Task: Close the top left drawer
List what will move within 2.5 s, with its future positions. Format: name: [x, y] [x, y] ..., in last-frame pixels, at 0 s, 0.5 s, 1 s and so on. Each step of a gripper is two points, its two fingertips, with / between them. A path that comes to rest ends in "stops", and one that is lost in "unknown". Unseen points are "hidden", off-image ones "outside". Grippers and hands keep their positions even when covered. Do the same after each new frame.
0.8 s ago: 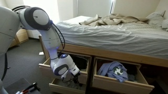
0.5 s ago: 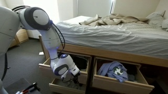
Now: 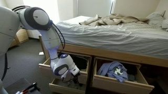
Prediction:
wooden drawer with dark clothes: [66, 68] [66, 68] [67, 68] [69, 66] [70, 62] [71, 60]
gripper: [78, 82]/[79, 75] [79, 85]/[80, 78] [79, 83]/[80, 76] [80, 73]/[81, 67] [81, 66]/[82, 60] [80, 67]/[81, 61]

